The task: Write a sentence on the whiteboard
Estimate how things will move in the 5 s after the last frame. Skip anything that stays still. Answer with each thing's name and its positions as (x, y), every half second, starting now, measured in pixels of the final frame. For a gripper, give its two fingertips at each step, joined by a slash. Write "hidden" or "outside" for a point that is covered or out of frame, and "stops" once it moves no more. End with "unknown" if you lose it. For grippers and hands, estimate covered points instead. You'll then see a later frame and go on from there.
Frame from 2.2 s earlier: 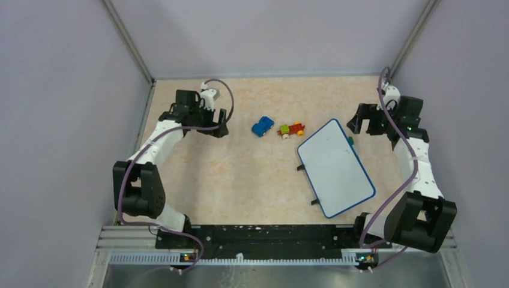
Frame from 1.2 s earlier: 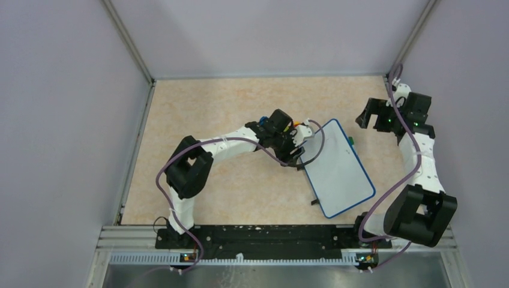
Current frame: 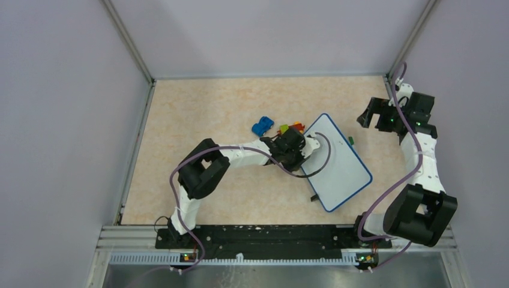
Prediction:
blue-framed whiteboard: (333, 163) (312, 158) (293, 152) (304, 153) (310, 150) (310, 150) (310, 150) (310, 150) (310, 150) (310, 149) (304, 151)
robot's left gripper: (296, 167)/(297, 169) (262, 170)/(263, 172) (257, 168)/(261, 171) (273, 175)/(284, 182) (285, 173)/(297, 182) (269, 142)/(282, 146) (214, 89)/(230, 86) (203, 91)/(220, 85) stops
robot's right gripper: (359, 119)/(380, 122) (358, 119)/(380, 122) (359, 117)/(380, 120) (359, 119)/(381, 119) (357, 137)/(379, 132) (327, 160)/(342, 151) (281, 169)/(296, 160) (276, 181)/(291, 175) (278, 181)/(290, 177) (281, 175)/(287, 173) (283, 178)/(286, 177)

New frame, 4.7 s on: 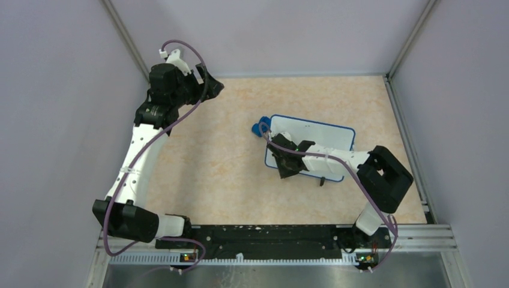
blue-framed whiteboard: (309, 148) (299, 153) (279, 161) (271, 164) (268, 165) stops
white marker pen: (355, 153) (355, 153) (355, 153) (355, 153) (355, 153) hidden (355, 153) (355, 153) (355, 153) (357, 151) (355, 141)
green marker cap: hidden (351, 141) (351, 141) (351, 141) (351, 141) hidden hidden hidden hidden (351, 138) (347, 128)
robot's left gripper: (205, 91)/(222, 85) (206, 90)/(222, 85) (204, 89)/(222, 83) (204, 87)/(222, 82) (204, 88)/(223, 83) (207, 88)/(227, 87) (216, 87)/(236, 96) (218, 88)/(237, 97) (221, 98)/(239, 107) stops
robot's right gripper: (283, 175)/(287, 173) (280, 185)/(283, 183) (274, 199)/(276, 196) (272, 203)/(274, 199) (270, 207)/(276, 192) (276, 195)/(284, 176) (316, 143)/(331, 131) (345, 151)/(358, 146) (351, 156)/(360, 153) (356, 156)/(361, 154) (354, 152)/(355, 152)

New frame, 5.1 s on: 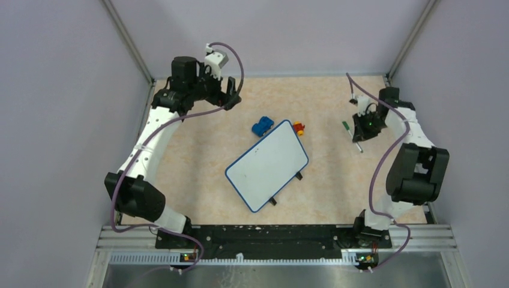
white marker pen: (354, 138) (318, 126) (298, 155) (292, 168) (292, 165) (287, 145) (278, 116) (280, 117) (282, 117) stops
green marker cap: (346, 125) (307, 112) (284, 145) (277, 159) (276, 158) (271, 142) (262, 117) (263, 119) (265, 118) stops
robot's left gripper: (223, 89)/(241, 99) (247, 85)/(255, 107) (285, 136)/(273, 161) (285, 153)/(277, 166) (279, 161)/(279, 161) (268, 134)/(268, 135) (263, 118)/(263, 119) (266, 125)/(266, 125) (268, 119)/(268, 120) stops
robot's right gripper: (353, 141)/(354, 141) (320, 125)/(320, 125) (299, 158)/(299, 158) (294, 170)/(293, 169) (293, 170)/(292, 169) (298, 138)/(302, 123) (294, 120)/(299, 115) (293, 115)/(292, 109) (285, 121)/(284, 116) (280, 120)/(280, 118) (280, 119)/(279, 117)

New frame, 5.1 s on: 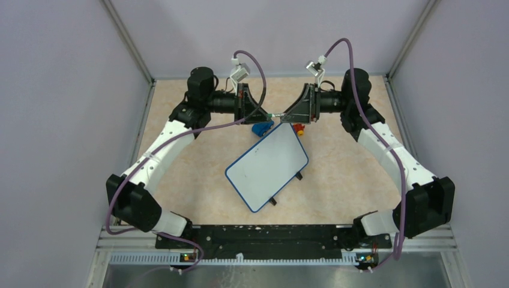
white marker pen: (285, 115) (286, 116) (287, 117) (296, 111) (298, 119) (294, 129) (295, 132) (295, 133) (293, 138) (288, 146) (291, 151)
green marker cap: (268, 116) (270, 118) (270, 119) (241, 109) (221, 103) hidden hidden (206, 151) stops
robot's left gripper: (271, 118)/(272, 119) (273, 120)/(273, 120) (272, 120)/(272, 120) (246, 110)/(246, 110) (212, 115)/(213, 116) (203, 147)/(204, 147) (207, 150)/(207, 151) (206, 150)/(210, 152) (206, 138)/(216, 142) (231, 117)/(238, 123) (265, 138)/(268, 142)
robot's right gripper: (280, 119)/(279, 117) (279, 119)/(279, 117) (281, 118)/(281, 118) (299, 110)/(300, 110) (302, 117)/(303, 117) (294, 131)/(294, 130) (294, 133)/(295, 132) (295, 135)/(295, 134) (295, 136)/(295, 136) (288, 145)/(288, 144) (293, 151)/(293, 150)

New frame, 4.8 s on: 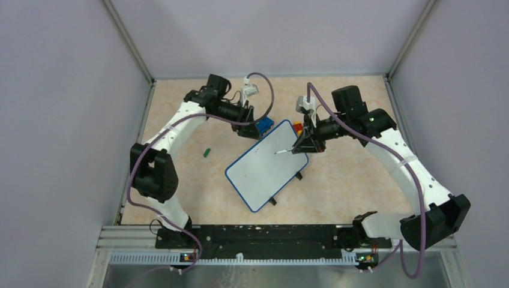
white marker pen: (290, 150) (291, 154) (286, 164) (281, 166) (280, 167) (278, 168) (275, 166) (271, 166) (267, 166) stops
robot's left gripper: (258, 133)/(262, 138) (271, 142)/(271, 143) (275, 144)/(277, 147) (256, 143)/(258, 146) (262, 149)/(262, 149) (267, 147)/(267, 147) (269, 145)/(271, 148) (246, 139)/(249, 142) (254, 148)/(255, 148) (255, 151)/(255, 151) (254, 156)/(254, 156)
robot's right gripper: (292, 150)/(292, 149) (293, 155)/(293, 154) (288, 163)/(288, 162) (283, 165)/(283, 164) (280, 167)/(280, 166) (278, 169)/(278, 167) (276, 166)/(276, 165) (261, 169)/(261, 167) (267, 166)/(267, 164) stops

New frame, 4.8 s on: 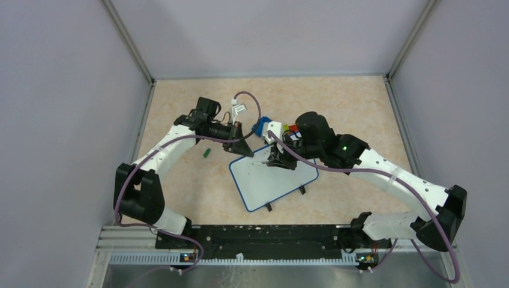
white marker pen: (266, 163) (265, 169) (256, 171) (252, 170) (250, 167) (250, 166) (253, 168) (254, 169) (255, 164) stops
robot's right gripper: (267, 162)/(267, 161) (265, 168)/(266, 167) (254, 173)/(254, 171) (251, 170)/(252, 168) (249, 168)/(250, 166) (247, 166)/(248, 164) (250, 167)/(251, 166) (253, 170)/(253, 168) (252, 164)/(252, 163) stops

